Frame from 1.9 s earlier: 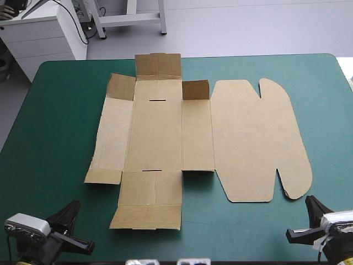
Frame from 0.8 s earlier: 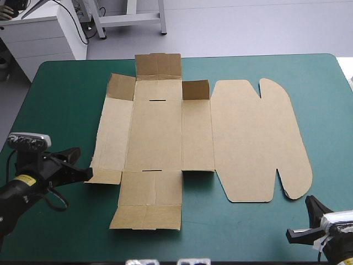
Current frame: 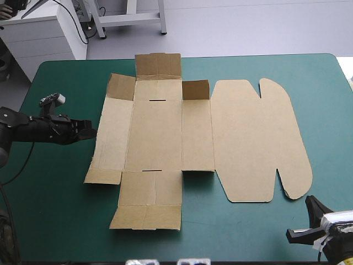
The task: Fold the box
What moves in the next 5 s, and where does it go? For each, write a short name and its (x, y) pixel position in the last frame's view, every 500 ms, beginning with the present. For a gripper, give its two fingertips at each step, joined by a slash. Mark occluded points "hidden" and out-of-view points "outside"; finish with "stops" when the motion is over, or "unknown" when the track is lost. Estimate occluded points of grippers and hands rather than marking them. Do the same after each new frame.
brown cardboard box: (199, 142) (199, 142) (199, 142) (199, 142) (195, 140) (191, 138) (184, 134) (180, 140) (192, 155) (203, 156) (214, 159)
left gripper: (95, 130)/(95, 135) (88, 139)/(84, 144) (98, 143)/(85, 150) (111, 146)/(96, 155) (108, 142)/(97, 148) (105, 139)/(99, 142) (104, 129)/(102, 131) (116, 108)/(114, 107) (146, 103)/(145, 100) (169, 101)/(168, 98) (182, 107)/(182, 103)

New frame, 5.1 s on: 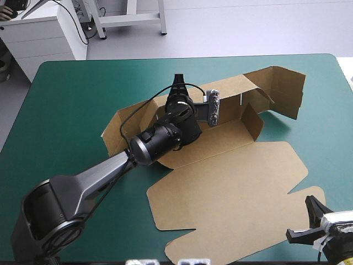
brown cardboard box: (216, 159) (206, 168) (195, 176) (187, 183) (186, 182) (186, 182) (185, 182) stops
left gripper: (184, 108)/(184, 104) (173, 114)/(172, 111) (162, 121)/(161, 117) (153, 126)/(153, 122) (155, 125)/(155, 121) stops
right gripper: (307, 197)/(312, 196) (307, 197)/(312, 195) (306, 196)/(311, 195) (306, 186)/(310, 184) (297, 138)/(300, 135) (275, 106)/(278, 103) (256, 107)/(259, 104) (252, 122)/(254, 119) (256, 144)/(259, 140) (249, 154)/(252, 151) (247, 154)/(265, 140)

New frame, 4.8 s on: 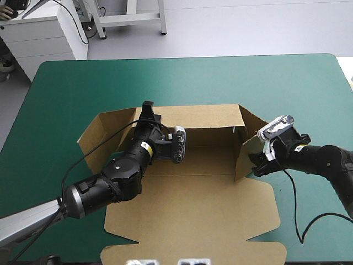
brown cardboard box: (183, 183) (184, 182) (183, 183) (182, 183) (182, 184) (181, 185) (184, 186) (191, 188) (192, 186) stops
left gripper: (156, 124)/(156, 120) (156, 124)/(156, 120) (156, 124)/(156, 120) (156, 124)/(156, 120) (156, 124)/(155, 120) (155, 129)/(156, 117) (157, 139)/(163, 97) (167, 148)/(174, 101) (171, 159)/(178, 114) (174, 161)/(180, 125) (176, 161)/(181, 136)
right gripper: (249, 155)/(266, 141) (246, 153)/(263, 138) (237, 153)/(257, 138) (228, 153)/(252, 138) (223, 151)/(246, 139) (233, 145)/(239, 142) (232, 144)/(238, 141) (231, 141)/(236, 138) (231, 135)/(236, 133) stops

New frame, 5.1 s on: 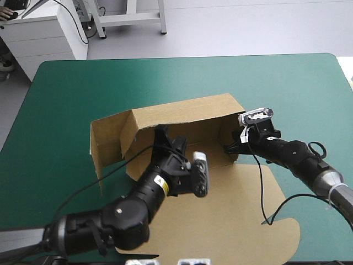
brown cardboard box: (193, 185) (194, 185) (195, 186) (202, 187) (200, 177) (197, 166) (193, 155) (190, 145) (189, 140) stops
left gripper: (176, 161)/(181, 138) (112, 125)/(109, 119) (64, 100)/(64, 96) (51, 103)/(51, 98) (51, 102)/(50, 98) (52, 102)/(51, 97) (54, 101)/(53, 97) (56, 101)/(55, 97) (58, 101)/(56, 97) stops
right gripper: (232, 134)/(237, 132) (232, 134)/(237, 132) (233, 136)/(238, 133) (239, 136)/(244, 134) (238, 125)/(242, 124) (236, 112)/(240, 112) (233, 107)/(239, 106) (230, 109)/(238, 109) (225, 104)/(240, 104) (224, 101)/(243, 102) (230, 107)/(240, 107)

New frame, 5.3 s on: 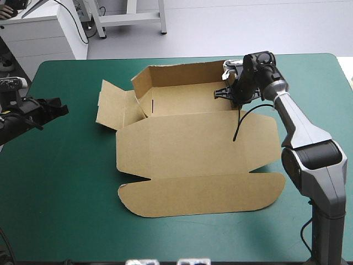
brown cardboard box: (191, 138) (198, 94) (173, 98) (179, 119) (193, 129) (196, 132) (198, 132) (199, 133) (200, 137) (201, 142) (204, 138)
left gripper: (60, 103)/(58, 98) (71, 108)/(70, 104) (90, 107)/(88, 103) (102, 100)/(101, 97) (127, 95)/(126, 91) (131, 92)/(130, 88) (133, 89)/(132, 85) (133, 89)/(132, 84) (138, 99)/(135, 95) (143, 111)/(139, 108) (142, 109)/(135, 108)
right gripper: (233, 105)/(237, 105) (261, 66)/(265, 64) (240, 66)/(244, 64) (228, 78)/(233, 77) (230, 86)/(234, 84) (231, 90)/(236, 88) (232, 90)/(236, 88) (232, 90)/(236, 89) (227, 91)/(231, 89) (218, 91)/(223, 88) (215, 84)/(220, 82)

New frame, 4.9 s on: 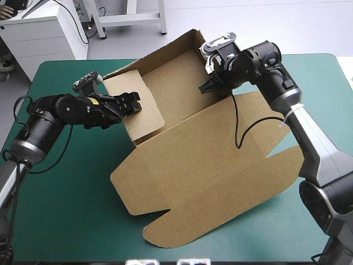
brown cardboard box: (202, 139) (213, 138) (216, 135) (212, 137) (202, 144) (201, 158) (200, 164) stops
left gripper: (140, 108)/(135, 106) (151, 111)/(136, 116) (145, 115)/(135, 118) (141, 116)/(136, 117) (141, 111)/(137, 112) (148, 118)/(144, 119) (152, 122)/(147, 122) (163, 123)/(142, 123) (164, 113)/(140, 115) (135, 78)/(118, 80) (102, 133)/(98, 126)
right gripper: (215, 86)/(220, 83) (217, 80)/(221, 77) (220, 77)/(225, 75) (222, 80)/(226, 78) (227, 93)/(231, 92) (231, 113)/(235, 112) (232, 121)/(237, 121) (224, 127)/(243, 124) (219, 113)/(242, 111) (225, 91)/(248, 88) (230, 102)/(252, 98)

